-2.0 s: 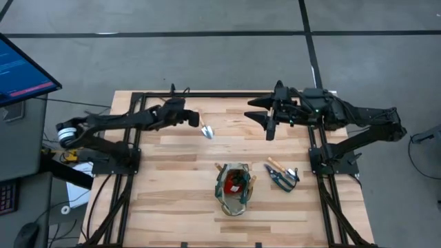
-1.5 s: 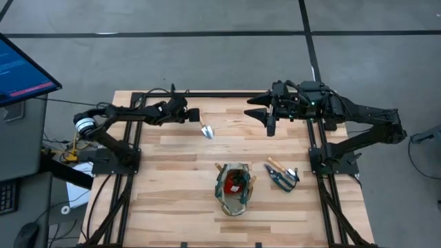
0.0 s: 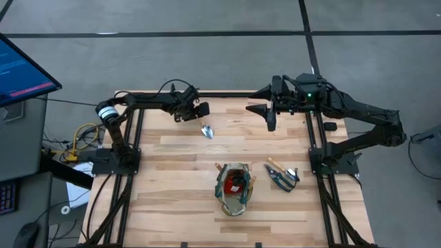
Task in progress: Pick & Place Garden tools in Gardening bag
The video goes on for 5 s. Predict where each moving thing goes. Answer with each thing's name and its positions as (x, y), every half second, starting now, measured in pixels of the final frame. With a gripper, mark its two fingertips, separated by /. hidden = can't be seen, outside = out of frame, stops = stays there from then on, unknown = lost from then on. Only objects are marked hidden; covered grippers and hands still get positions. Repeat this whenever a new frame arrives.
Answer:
wooden-handled trowel: (205, 126) (202, 127) (199, 124) (188, 123) (184, 149) (200, 182) (206, 202) (201, 188) (205, 183) (209, 184) (215, 184)
left gripper: (196, 121)/(203, 114) (197, 120)/(202, 117) (195, 115)/(200, 113) (185, 117)/(190, 115) (182, 143)/(187, 141) (200, 179)/(202, 174) (209, 205)/(207, 197) (200, 190)/(197, 181) (203, 182)/(200, 174) (207, 183)/(205, 175) (213, 184)/(210, 175)
right gripper: (248, 96)/(245, 108) (249, 95)/(246, 107) (249, 95)/(246, 107) (248, 97)/(246, 108) (247, 108)/(245, 119) (245, 122)/(246, 134) (245, 126)/(246, 138) stops

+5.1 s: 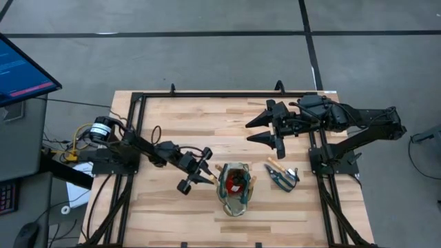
wooden-handled trowel: (216, 184) (216, 184) (220, 187) (223, 189) (224, 190) (225, 191) (223, 192) (220, 192) stops
left gripper: (214, 184)/(212, 175) (214, 184)/(212, 175) (218, 189)/(218, 180) (220, 189)/(220, 181) (223, 191)/(222, 183) (225, 192)/(224, 184) (223, 195)/(223, 183) (223, 196)/(224, 181) (214, 189)/(220, 175) (187, 130)/(187, 119) (181, 118)/(179, 111)
right gripper: (245, 126)/(246, 138) (245, 126)/(246, 138) (245, 126)/(246, 138) (245, 130)/(247, 143) (245, 131)/(247, 143) (245, 132)/(247, 144) (245, 132)/(247, 144) (245, 130)/(247, 145) (245, 130)/(247, 145) (270, 127)/(271, 140) (278, 144)/(276, 155)

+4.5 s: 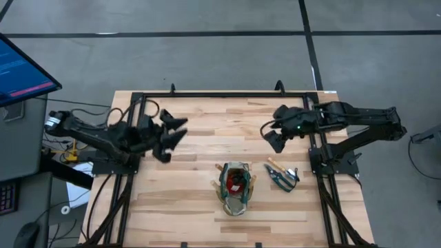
wooden-handled trowel: (283, 169) (283, 169) (283, 169) (283, 169) (283, 169) (284, 170) (284, 170) (283, 167) (278, 156) (268, 138) (250, 109)
left gripper: (187, 130)/(187, 119) (181, 118)/(179, 111) (175, 107)/(171, 103) (171, 103)/(167, 100) (172, 103)/(168, 100) (173, 103)/(169, 101) (172, 102)/(168, 100) (173, 103)/(169, 100) (176, 105)/(172, 102) (186, 107)/(183, 104) (206, 108)/(205, 106)
right gripper: (270, 127)/(271, 140) (278, 144)/(276, 155) (286, 162)/(280, 171) (286, 164)/(279, 172) (287, 165)/(281, 172) (287, 166)/(282, 172) (286, 168)/(282, 172) (284, 165)/(281, 168) (280, 154)/(276, 158) (268, 137)/(266, 141) (247, 111)/(246, 113)

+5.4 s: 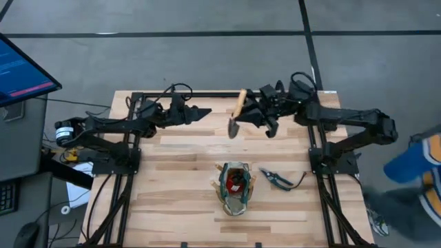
wooden-handled trowel: (237, 114) (224, 109) (215, 107) (215, 108) (214, 108) (214, 108) (215, 106) (216, 100) (216, 93) (216, 86) (217, 84)
left gripper: (212, 110)/(211, 108) (212, 117)/(210, 115) (212, 121)/(209, 116) (212, 121)/(209, 115) (213, 122)/(210, 114) (213, 122)/(210, 115) (213, 120)/(211, 116) (214, 115)/(212, 113) (214, 106)/(212, 104) (214, 96)/(213, 94) (214, 93)/(213, 91)
right gripper: (235, 117)/(234, 119) (222, 112)/(221, 114) (212, 110)/(212, 112) (212, 110)/(211, 112) (212, 110)/(211, 112) (212, 110)/(211, 112) (212, 108)/(211, 111) (215, 102)/(216, 109) (228, 99)/(227, 109) (241, 96)/(238, 108) (235, 93)/(233, 106)

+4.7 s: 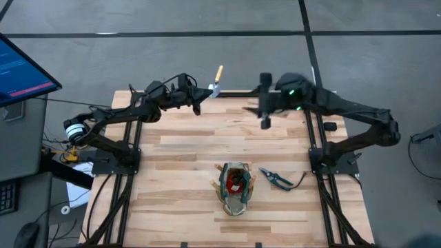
wooden-handled trowel: (216, 83) (217, 84) (218, 86) (218, 87) (230, 81) (248, 107) (259, 145) (255, 160) (253, 161) (252, 162) (251, 167)
right gripper: (246, 94)/(243, 108) (228, 92)/(227, 104) (218, 91)/(218, 100) (218, 92)/(217, 96) (228, 82)/(227, 84) (249, 103)/(249, 105) (266, 137)/(266, 140) (266, 151)/(266, 153) (265, 152)/(265, 154) (262, 153)/(262, 156) (260, 157)/(260, 160)

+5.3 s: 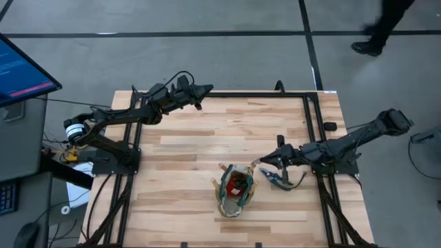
wooden-handled trowel: (251, 169) (247, 172) (244, 175) (246, 173) stops
left gripper: (214, 87)/(213, 85) (214, 87)/(213, 85) (214, 87)/(213, 85) (213, 87)/(212, 85) (207, 86)/(206, 84) (199, 95)/(198, 93) (191, 114)/(190, 112) (192, 133)/(191, 130) (193, 150)/(192, 148) stops
right gripper: (259, 159)/(259, 161) (251, 164)/(252, 166) (249, 167)/(250, 170) (259, 166)/(262, 173) (279, 171)/(282, 179) (280, 174)/(274, 183) (280, 175)/(272, 184) (277, 183)/(271, 188) (264, 206)/(260, 212) (239, 232)/(238, 235) (227, 220)/(225, 222)

